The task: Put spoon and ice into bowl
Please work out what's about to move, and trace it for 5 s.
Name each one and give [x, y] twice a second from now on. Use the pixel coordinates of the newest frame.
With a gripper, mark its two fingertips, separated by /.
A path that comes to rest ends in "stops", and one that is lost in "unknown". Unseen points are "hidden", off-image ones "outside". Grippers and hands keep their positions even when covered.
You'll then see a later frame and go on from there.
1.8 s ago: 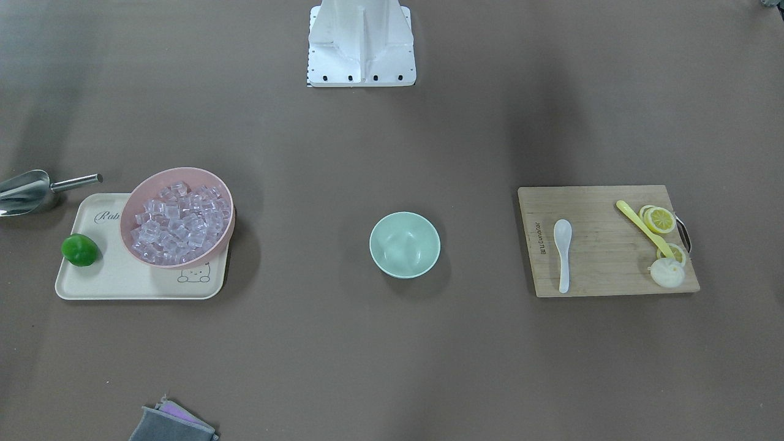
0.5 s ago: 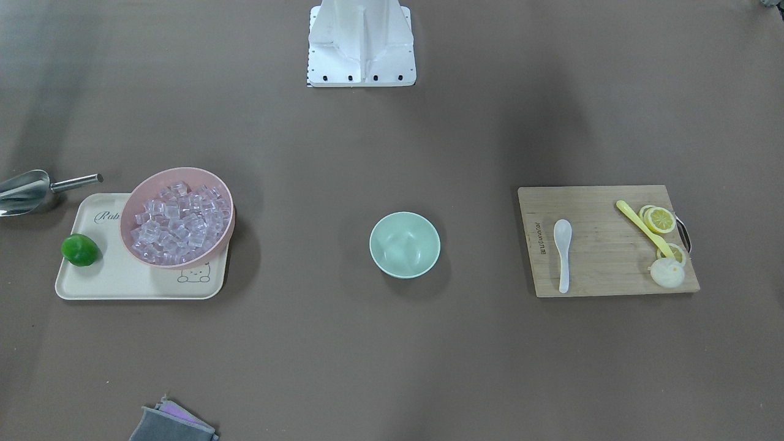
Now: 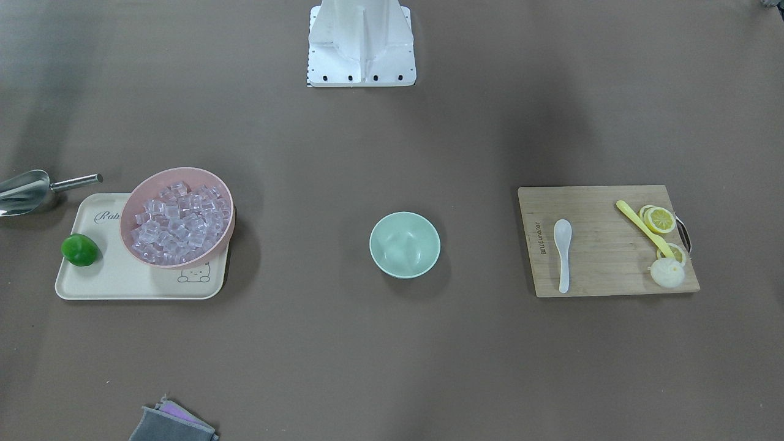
white ceramic spoon: [564, 251] [564, 251] [564, 251] [564, 251] [564, 251] [564, 251] [564, 251] [560, 250] [556, 249] [553, 248] [508, 243]
robot's left gripper: outside outside [765, 187]/[721, 156] [682, 206]/[641, 183] [622, 224]/[579, 214] [597, 247]/[559, 241] [582, 258]/[548, 253] [573, 260]/[548, 256] [565, 260]/[552, 258] [555, 257]/[547, 256] [518, 251]/[510, 251]
robot's right gripper: outside outside outside [78, 175]/[25, 187] [132, 186]/[77, 186] [166, 187]/[114, 183] [174, 188]/[122, 183] [175, 188]/[123, 183] [175, 188]/[123, 183] [176, 188]/[123, 183] [181, 192]/[129, 188]

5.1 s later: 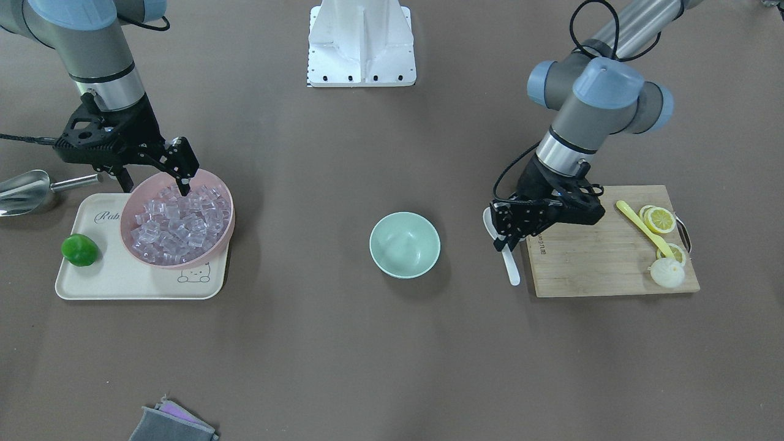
white ceramic spoon: [501, 243] [445, 239] [410, 242] [414, 259] stops
robot's left gripper: [507, 251]/[500, 250] [434, 242]/[426, 242] [413, 244]/[404, 244] [425, 238]/[391, 237] [484, 236]/[440, 229] [516, 239]/[472, 230] stops
robot's right gripper: [184, 193]/[132, 190] [206, 210]/[155, 210] [211, 212]/[160, 212] [212, 212]/[162, 212] [189, 218]/[139, 215] [173, 228]/[128, 224] [163, 236]/[127, 232] [166, 237]/[137, 233] [164, 237]/[138, 234] [160, 238]/[134, 235] [155, 239]/[136, 237]

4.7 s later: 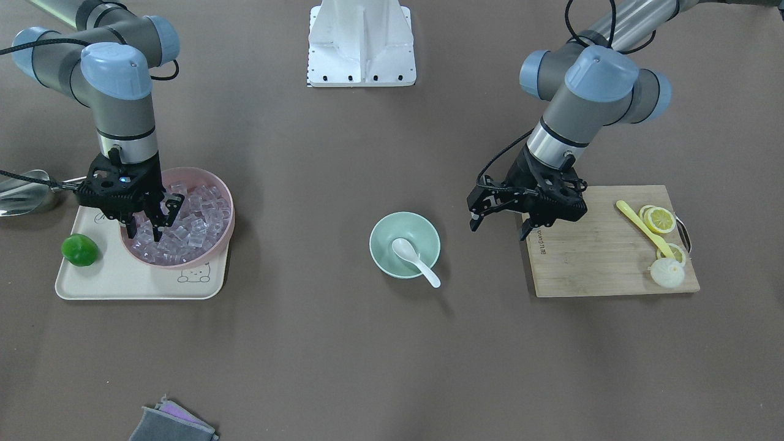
clear ice cube: [146, 232] [149, 233] [156, 235] [213, 228] [269, 222] [324, 226] [369, 229] [385, 227] [391, 229] [388, 232] [386, 235]
robot's left gripper: [517, 239]/[473, 230] [517, 239]/[473, 231] [531, 240]/[486, 230] [653, 254]/[599, 237] outside/[782, 233] outside outside outside outside outside outside
robot's right gripper: [158, 239]/[134, 236] [155, 239]/[136, 237] [166, 241]/[147, 239] [217, 240]/[198, 240] [281, 224]/[262, 226] [337, 223]/[318, 224] [381, 236]/[364, 236] [398, 232]/[381, 232] [404, 228]/[375, 228] [394, 237]/[349, 235] [324, 259]/[273, 258]

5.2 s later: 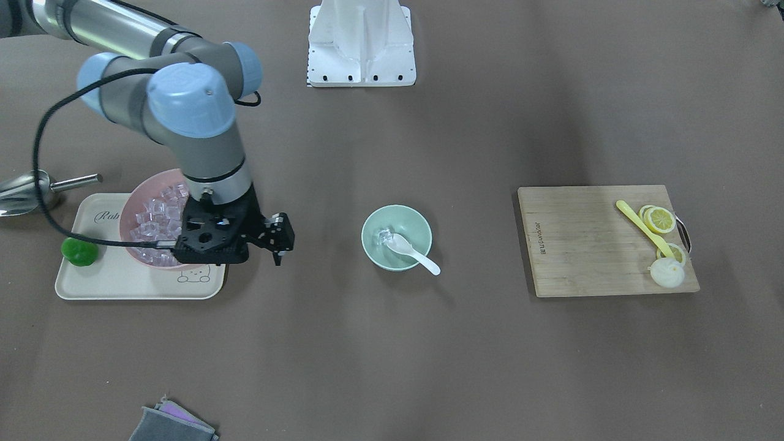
robot's right gripper: [278, 262]/[225, 262] [139, 262]/[77, 269] outside outside outside outside stops

